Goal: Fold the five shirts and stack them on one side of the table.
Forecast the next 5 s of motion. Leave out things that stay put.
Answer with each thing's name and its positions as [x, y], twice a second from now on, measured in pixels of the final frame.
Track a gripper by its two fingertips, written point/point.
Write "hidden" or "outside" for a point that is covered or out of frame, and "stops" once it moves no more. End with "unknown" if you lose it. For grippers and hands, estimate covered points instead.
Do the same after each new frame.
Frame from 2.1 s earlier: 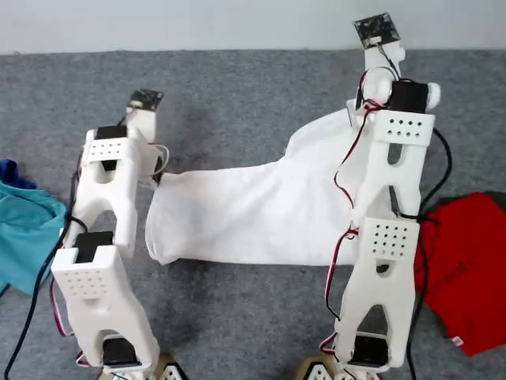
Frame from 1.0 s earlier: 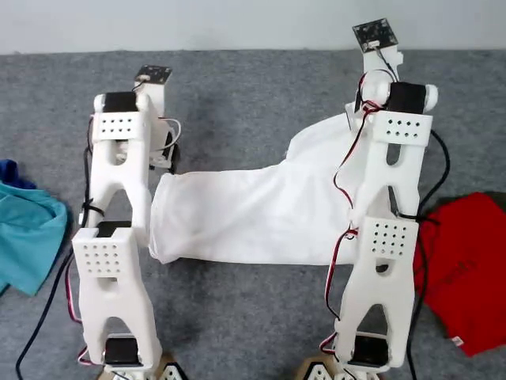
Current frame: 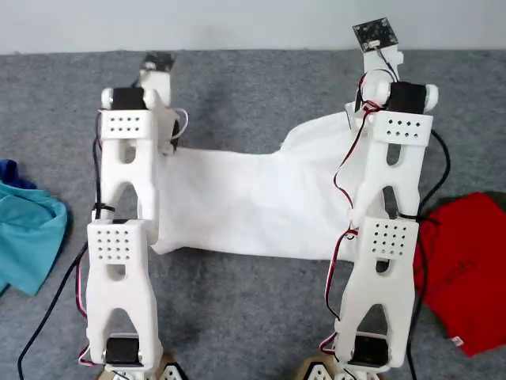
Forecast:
white printed T-shirt: [279, 193] [277, 100] [268, 103] [258, 130] [250, 153] [249, 157] [249, 157] [249, 157] [249, 157] [249, 157] [255, 128]
left gripper: [171, 156]/[165, 155] [149, 84]/[144, 84] [145, 75]/[139, 75] [145, 83]/[140, 83] [149, 94]/[143, 94] [162, 115]/[156, 114] [162, 116]/[156, 115] [163, 124]/[157, 123] [164, 127]/[158, 127] [165, 130]/[159, 129] [156, 112]/[150, 112]
right gripper: [363, 135]/[368, 133] [373, 61]/[379, 60] [362, 81]/[369, 79] [346, 125]/[355, 122] [329, 158]/[340, 154] [312, 154]/[327, 148] [308, 170]/[327, 162] [308, 171]/[325, 163] [311, 161]/[324, 156] [316, 150]/[324, 146] [333, 110]/[339, 108]

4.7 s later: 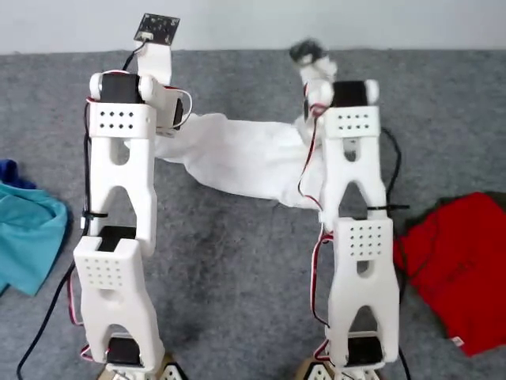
white printed T-shirt: [249, 157] [259, 109] [262, 79] [266, 62] [270, 95] [277, 141] [275, 186] [277, 215] [275, 209] [274, 206] [274, 203]
left gripper: [165, 131]/[159, 131] [150, 99]/[144, 99] [139, 45]/[133, 45] [130, 11]/[124, 11] [130, 56]/[124, 56] [133, 103]/[126, 103] [134, 202]/[128, 202] [136, 255]/[130, 253] [147, 217]/[141, 216] [153, 201]/[146, 199] [157, 189]/[151, 187]
right gripper: [318, 145]/[323, 142] [342, 87]/[349, 85] [364, 44]/[371, 42] [383, 18]/[389, 17] [387, 63]/[394, 61] [389, 123]/[396, 122] [378, 212]/[385, 210] [388, 244]/[395, 242] [382, 208]/[388, 206] [375, 190]/[381, 188] [367, 176]/[374, 174]

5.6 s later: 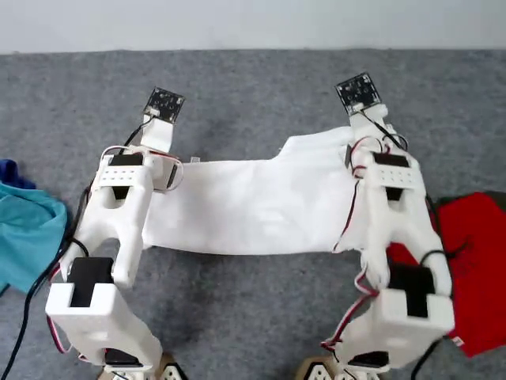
left gripper: [161, 175]/[156, 173] [164, 174]/[158, 172] [167, 173]/[161, 171] [166, 168]/[154, 165] [143, 218]/[130, 214] [151, 238]/[138, 233] [164, 248]/[153, 242] [157, 251]/[147, 244] [139, 233]/[126, 228] [141, 246]/[129, 241] [144, 247]/[135, 243]
right gripper: [359, 160]/[365, 158] [358, 157]/[365, 155] [358, 155]/[364, 153] [365, 158]/[376, 153] [377, 185]/[389, 181] [381, 215]/[395, 212] [385, 235]/[399, 232] [388, 226]/[402, 222] [369, 234]/[382, 230] [368, 241]/[381, 237] [370, 243]/[380, 240]

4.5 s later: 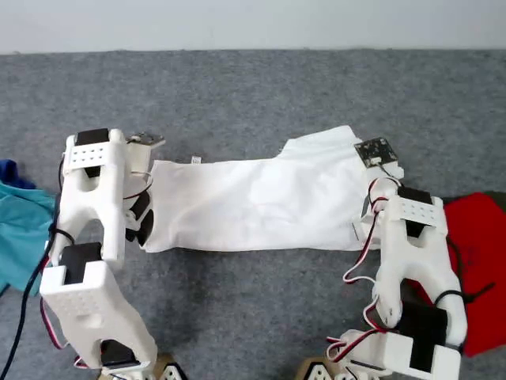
white printed T-shirt: [273, 198] [273, 199] [273, 200] [271, 206] [267, 219] [264, 229] [262, 237] [261, 244] stops
left gripper: [141, 246]/[129, 241] [144, 247]/[135, 243] [148, 249]/[141, 245] [145, 253]/[139, 250] [131, 264]/[126, 260] [123, 269]/[117, 265] [118, 271]/[111, 267] [120, 271]/[112, 267] [148, 261]/[141, 258] [176, 252]/[169, 250] [192, 247]/[187, 245]
right gripper: [368, 241]/[381, 237] [370, 243]/[380, 240] [371, 245]/[378, 242] [370, 252]/[376, 250] [367, 267]/[373, 264] [367, 281]/[373, 278] [369, 295]/[376, 292] [367, 298]/[376, 295] [353, 259]/[363, 256] [340, 221]/[351, 217] [337, 197]/[348, 194]

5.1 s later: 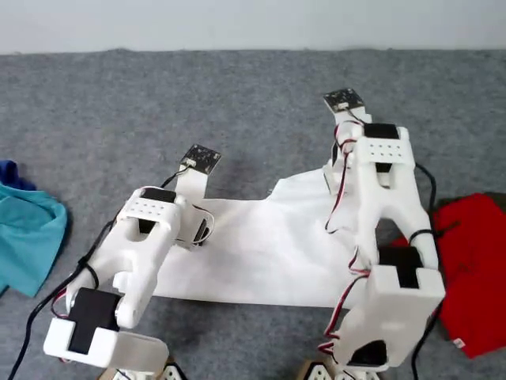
right gripper: [340, 197]/[351, 194] [341, 203]/[351, 199] [342, 194]/[349, 191] [342, 194]/[349, 191] [321, 198]/[329, 195] [319, 192]/[326, 189] [322, 183]/[328, 180] [326, 176]/[332, 173] [328, 177]/[338, 174] [331, 179]/[344, 174] [333, 178]/[347, 173]

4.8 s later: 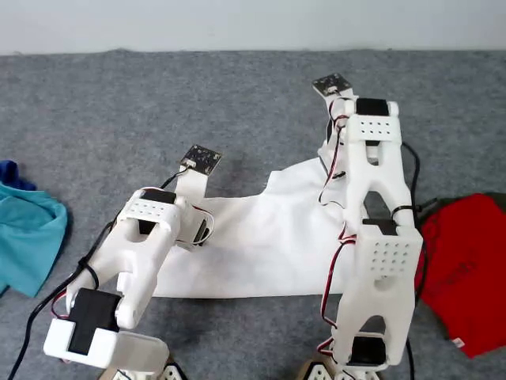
right gripper: [333, 180]/[347, 174] [334, 176]/[346, 171] [336, 172]/[345, 168] [338, 168]/[344, 165] [331, 163]/[342, 160] [327, 162]/[339, 158] [329, 164]/[340, 159] [330, 165]/[342, 160] [330, 163]/[340, 159] [328, 159]/[337, 156] [326, 155]/[334, 153]

